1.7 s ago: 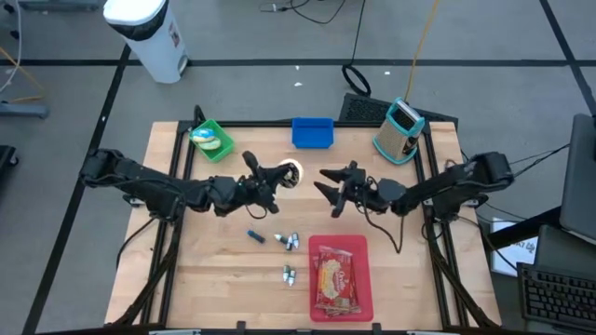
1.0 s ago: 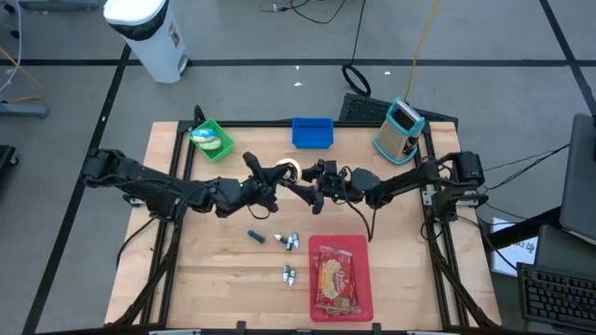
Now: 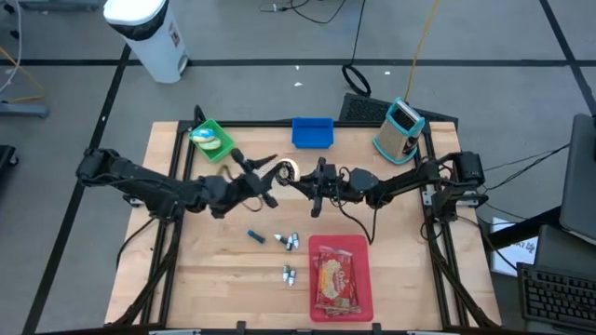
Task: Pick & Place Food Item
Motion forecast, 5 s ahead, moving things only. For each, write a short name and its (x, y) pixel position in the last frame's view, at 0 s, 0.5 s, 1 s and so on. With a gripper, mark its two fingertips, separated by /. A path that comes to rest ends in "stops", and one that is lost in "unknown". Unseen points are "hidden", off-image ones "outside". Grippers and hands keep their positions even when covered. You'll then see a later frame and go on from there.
masking tape roll: (287, 172) (294, 188) (299, 201) (298, 205) (297, 208) (297, 206) (277, 168) (225, 144) stops
robot's left gripper: (278, 155)/(282, 162) (277, 178)/(278, 192) (292, 192)/(290, 204) (292, 191)/(289, 203) (288, 205)/(285, 212) (290, 201)/(289, 203) (268, 166)/(268, 167) (221, 145)/(222, 145) (221, 140)/(221, 140) stops
robot's right gripper: (289, 181)/(289, 180) (300, 205)/(300, 205) (302, 210)/(302, 209) (303, 213)/(303, 212) (302, 209)/(302, 208) (302, 208)/(301, 207) (310, 215)/(307, 203) (313, 215)/(309, 204) (314, 216)/(310, 205) stops

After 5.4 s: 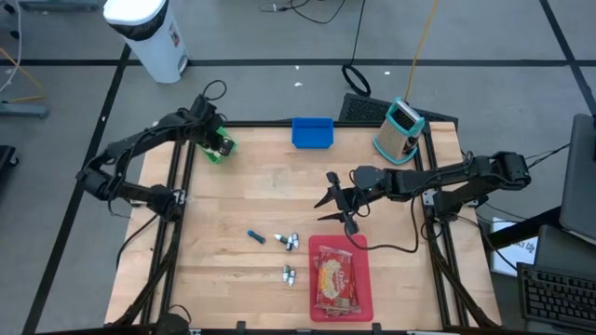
dark teal tube: (256, 236) (256, 236) (256, 236) (256, 236) (256, 236) (258, 235) (265, 231) (273, 226) (281, 217) (290, 206) (298, 196)
robot's left gripper: (222, 145)/(222, 145) (215, 140)/(220, 143) (209, 132)/(219, 136) (233, 167)/(233, 175) (249, 222)/(245, 234) (255, 229)/(252, 241) (255, 232)/(253, 243) (263, 229)/(263, 232) (290, 192)/(289, 195) (293, 187)/(293, 190) (294, 188)/(294, 191)
robot's right gripper: (317, 218)/(313, 208) (317, 218)/(313, 208) (317, 219)/(314, 208) (317, 219)/(314, 208) (317, 219)/(314, 208) (318, 219)/(315, 209) (318, 219)/(315, 209) (318, 219)/(315, 209) (311, 203)/(310, 193) (299, 198)/(299, 185) (298, 197)/(298, 187)

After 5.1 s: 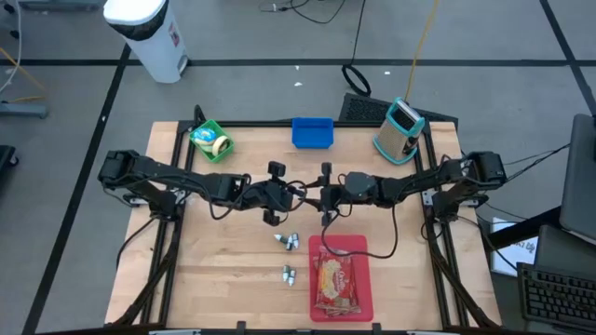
dark teal tube: (300, 194) (300, 194) (299, 189) (298, 174) (304, 154) (317, 139) stops
robot's left gripper: (295, 188)/(295, 191) (295, 190)/(295, 192) (298, 187)/(298, 196) (291, 177)/(293, 198) (274, 177)/(273, 198) (272, 161)/(276, 179) (275, 164)/(278, 181) (275, 164)/(278, 181) (276, 192)/(275, 209) (283, 227)/(278, 243) (286, 232)/(281, 248)
robot's right gripper: (298, 197)/(298, 188) (298, 198)/(297, 193) (297, 198)/(297, 193) (298, 185)/(299, 181) (305, 153)/(306, 149) (320, 128)/(321, 126) (323, 130)/(325, 127) (321, 130)/(327, 125) (310, 144)/(314, 133) (306, 172)/(308, 160) (306, 181)/(306, 170)

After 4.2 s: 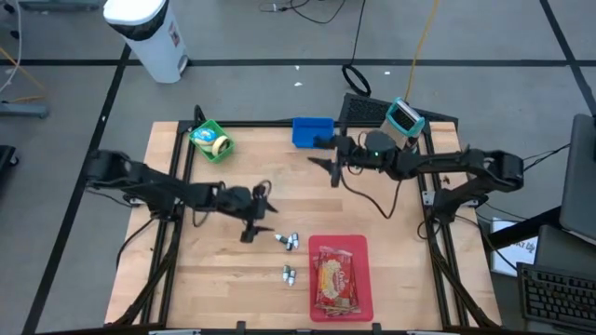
small white-capped green bottle: (280, 238) (281, 239) (281, 239) (283, 222) (286, 199) (287, 184) (287, 184) (286, 185) (284, 187) (290, 173) (305, 145)
robot's left gripper: (278, 212)/(274, 229) (283, 232)/(278, 248) (285, 234)/(281, 246) (286, 227)/(285, 231) (283, 188)/(284, 193) (288, 181)/(288, 186) (288, 180)/(288, 186) (288, 181)/(289, 186) (288, 184)/(290, 192) (282, 182)/(286, 204) (262, 171)/(267, 187)
robot's right gripper: (308, 156)/(311, 144) (306, 177)/(307, 165) (306, 182)/(306, 171) (307, 183)/(308, 174) (306, 183)/(308, 176) (289, 187)/(291, 176) (280, 189)/(281, 181) (280, 187)/(281, 183) (281, 188)/(281, 185) (283, 182)/(283, 179) (312, 135)/(314, 133)

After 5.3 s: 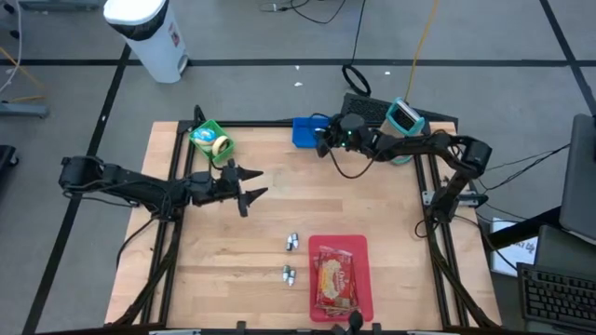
small green and white bottle: (286, 274) (286, 274) (286, 274) (286, 274) (286, 274) (286, 274) (286, 274) (290, 275) (286, 259) (284, 219) (292, 195)
robot's left gripper: (264, 173)/(268, 188) (269, 174)/(273, 189) (269, 175)/(274, 190) (272, 187)/(274, 202) (277, 223)/(275, 240) (285, 258)/(279, 275) (294, 262)/(289, 279) (288, 269)/(284, 278) (285, 261)/(283, 265) (289, 204)/(288, 208) (299, 190)/(298, 193)
robot's right gripper: (317, 131)/(319, 129) (313, 131)/(315, 129) (312, 131)/(317, 127) (302, 140)/(307, 131) (299, 168)/(301, 155) (302, 206)/(302, 192) (305, 223)/(304, 208) (308, 225)/(307, 211) (310, 223)/(309, 209) (308, 204)/(310, 191) (304, 196)/(308, 184)

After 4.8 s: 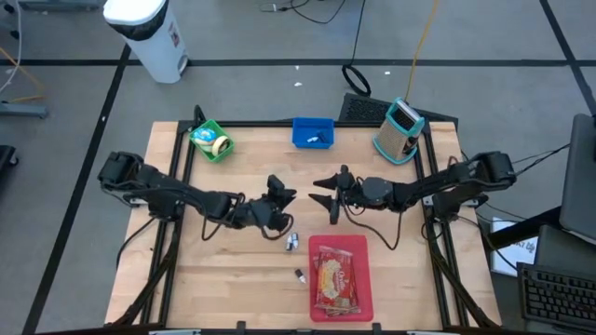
small green and white bottle: (292, 195) (292, 195) (292, 195) (289, 194) (285, 188) (295, 172) (305, 143) (311, 137) (316, 137) stops
robot's left gripper: (296, 192)/(295, 195) (301, 189)/(301, 193) (302, 189)/(301, 193) (302, 189)/(302, 194) (295, 185)/(298, 200) (280, 184)/(282, 205) (270, 176)/(273, 193) stops
robot's right gripper: (309, 194)/(312, 183) (295, 196)/(298, 182) (286, 196)/(287, 186) (287, 195)/(287, 190) (288, 188)/(288, 185) (293, 172)/(293, 170) (301, 143)/(303, 140) (321, 121)/(323, 119) (317, 120)/(320, 118) stops

